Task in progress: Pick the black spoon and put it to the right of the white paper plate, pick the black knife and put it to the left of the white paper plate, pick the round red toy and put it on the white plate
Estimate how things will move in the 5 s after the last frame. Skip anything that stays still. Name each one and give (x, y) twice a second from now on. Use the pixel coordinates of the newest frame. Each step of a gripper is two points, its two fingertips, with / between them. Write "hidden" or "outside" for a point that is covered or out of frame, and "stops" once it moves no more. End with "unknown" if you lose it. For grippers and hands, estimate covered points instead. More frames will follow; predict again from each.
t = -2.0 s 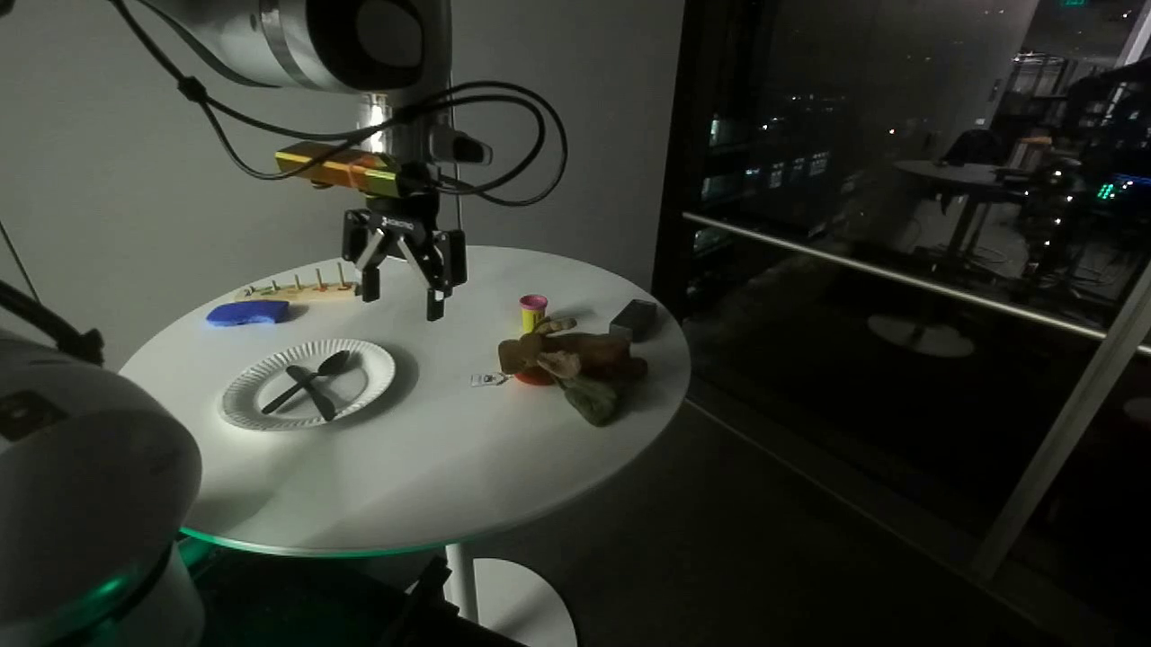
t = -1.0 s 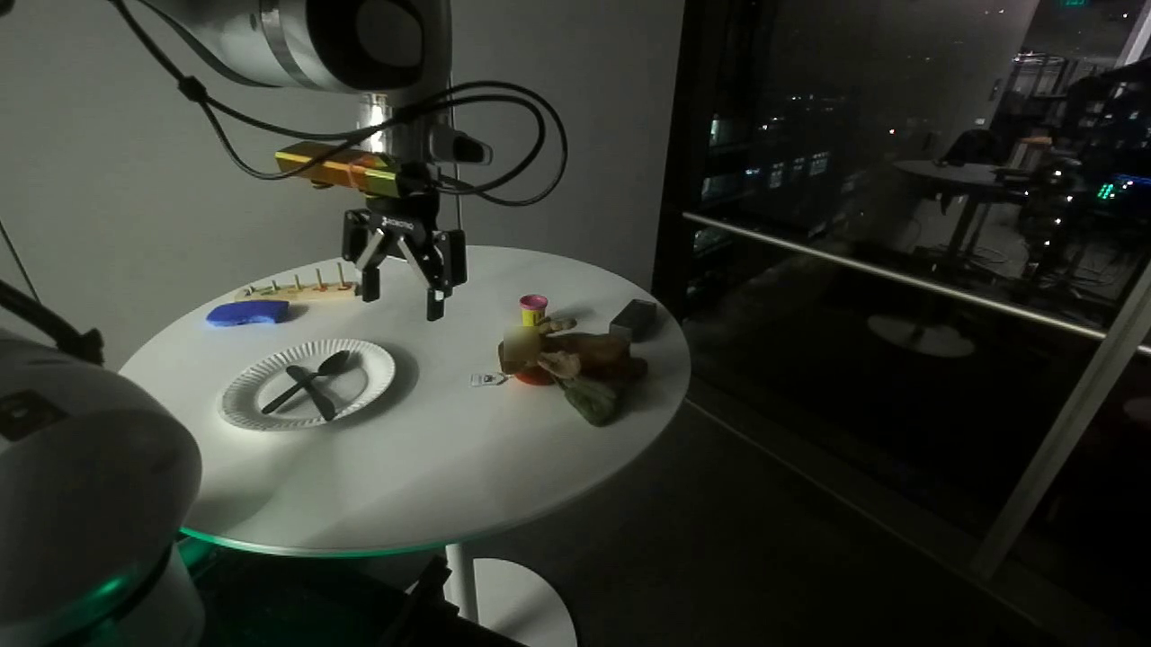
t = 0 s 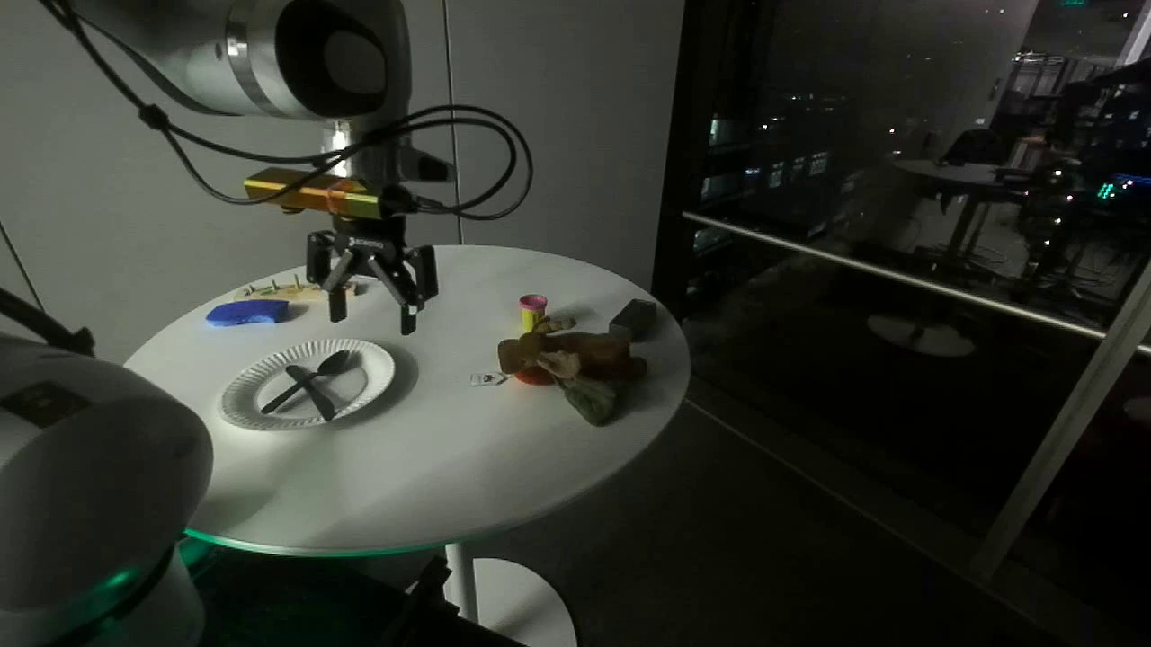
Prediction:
black spoon: (313, 379) (313, 379) (311, 381) (317, 384) (331, 385) (344, 386) (358, 354) (397, 334) (394, 377) (401, 390) (407, 403)
black knife: (311, 392) (311, 392) (307, 393) (311, 392) (324, 391) (336, 389) stops
gripper: (410, 332)/(345, 321) (368, 341)/(304, 342) (363, 386)/(303, 386) (346, 403)/(315, 404) (348, 398)/(344, 399) (357, 386)/(350, 387) (369, 354)/(363, 355) (413, 334)/(407, 335) (406, 376)/(400, 375) (422, 380)/(394, 376) (414, 352)/(357, 352)

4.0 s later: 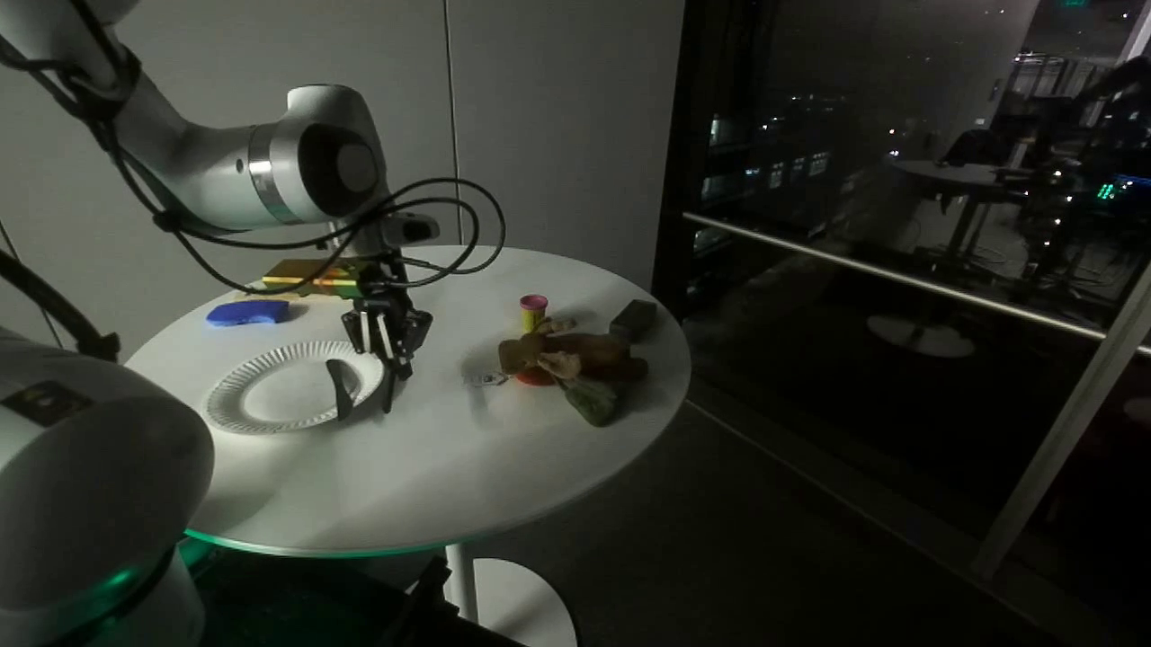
black spoon: (394, 377) (401, 390) (407, 403) (410, 408) (410, 408) (410, 408) (409, 408) (399, 410) stops
white paper plate: (295, 386) (295, 386) (295, 386) (295, 386) (295, 386) (298, 388) (319, 379) stops
gripper: (406, 376)/(400, 375) (422, 380)/(394, 376) (414, 352)/(357, 352) (392, 373)/(325, 389) (376, 374)/(309, 397) (356, 391)/(295, 413) (349, 394)/(326, 402) (338, 384)/(331, 386) (276, 357)/(270, 359) (276, 358)/(241, 367) (303, 357)/(241, 374)

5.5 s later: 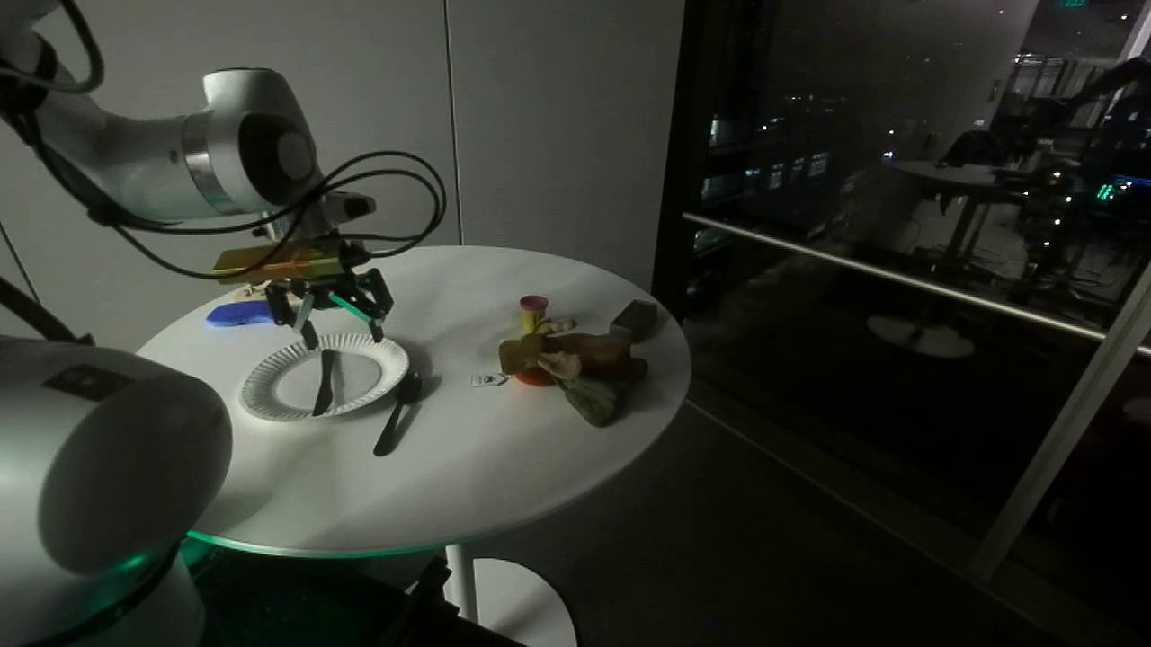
black knife: (326, 383) (326, 383) (326, 383) (327, 386) (331, 382) (325, 367) (306, 344) (279, 343) (248, 366) (248, 372) (248, 378)
gripper: (376, 338)/(316, 346) (390, 357)/(324, 360) (367, 368)/(300, 376) (355, 392)/(305, 398) (338, 391)/(326, 393) (337, 381)/(330, 382) (318, 348)/(311, 350) (284, 348)/(277, 351) (261, 362)/(239, 371) (279, 356)/(232, 376) (284, 345)/(225, 360)

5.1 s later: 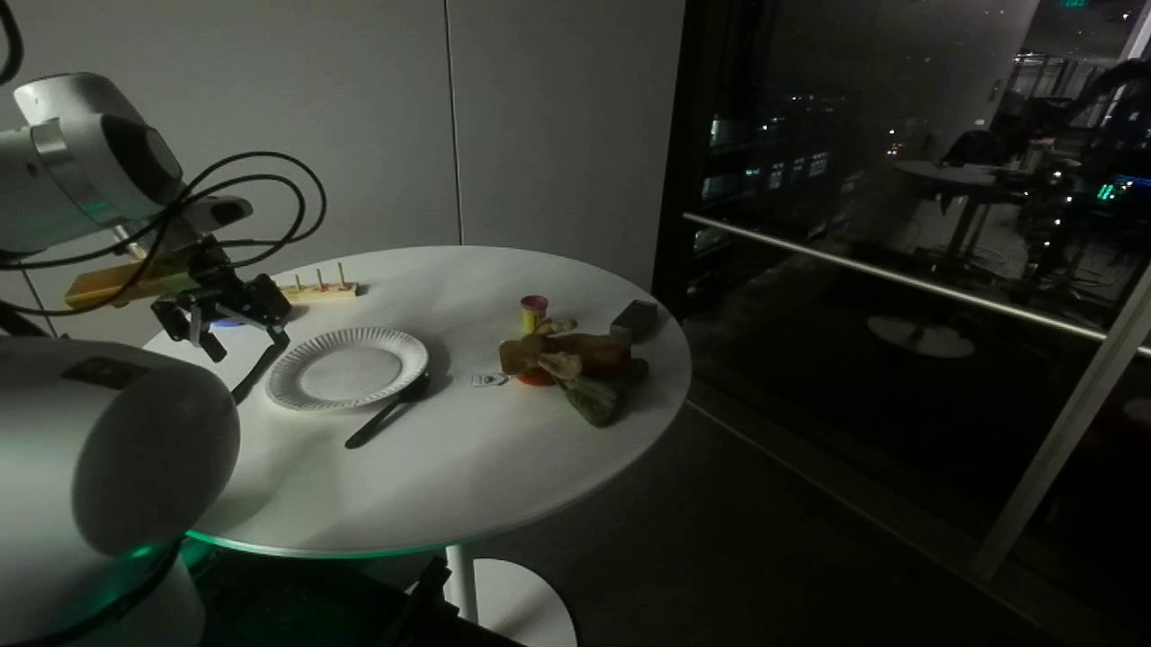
gripper: (283, 343)/(224, 355) (308, 281)/(255, 279) (333, 262)/(283, 259) (346, 272)/(298, 268) (415, 261)/(375, 251) (465, 281)/(424, 276) (523, 299)/(471, 305) (542, 304)/(485, 319) (540, 299)/(485, 320) (552, 317)/(497, 333) (567, 333)/(513, 346)

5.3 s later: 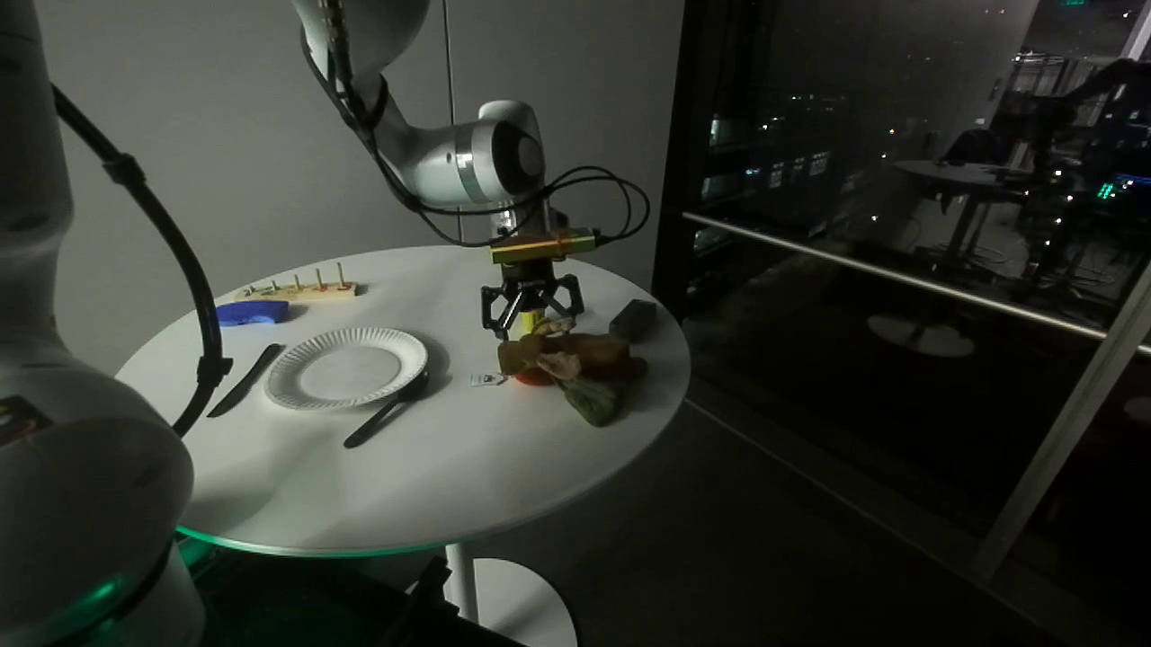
round red plush toy with green leaves: (561, 383) (562, 383) (565, 382) (545, 351) (502, 294) (471, 261) (475, 260) (481, 255) (470, 243) (462, 233) (453, 255)
brown plush moose: (570, 354) (570, 354) (571, 353) (569, 321) (543, 304) (522, 297) (522, 297) (524, 298) (513, 297) (505, 297) (523, 302)
gripper: (565, 343)/(511, 354) (559, 351)/(519, 357) (545, 354)/(535, 356) (538, 306)/(531, 307) (494, 235)/(487, 236) (443, 229)/(437, 231) (479, 210)/(473, 213) (436, 230)/(429, 232) (407, 216)/(400, 217) (459, 193)/(453, 194) (450, 229)/(444, 231)

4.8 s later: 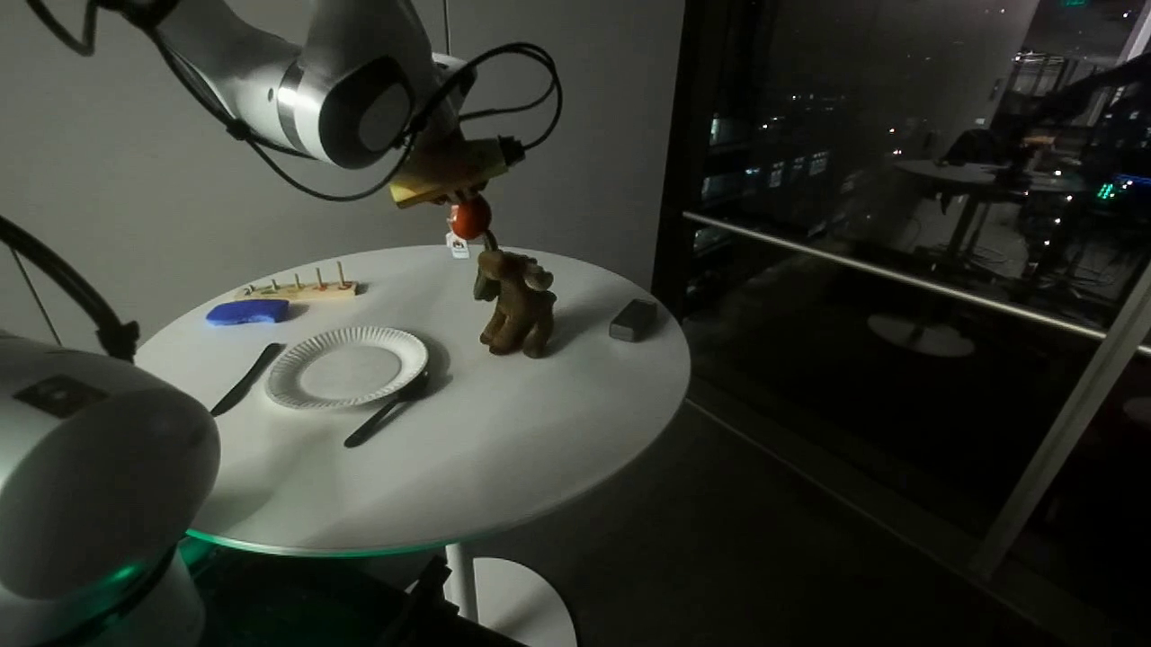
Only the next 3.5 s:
round red plush toy with green leaves: (480, 244) (413, 271) (353, 288) (349, 330) (361, 355) (369, 363) stops
gripper: (470, 209)/(464, 211) (401, 229)/(394, 231) (346, 243)/(338, 243) (331, 294)/(323, 294) (342, 324)/(335, 324) (360, 329)/(346, 330) (380, 320)/(330, 322) (398, 310)/(336, 313)

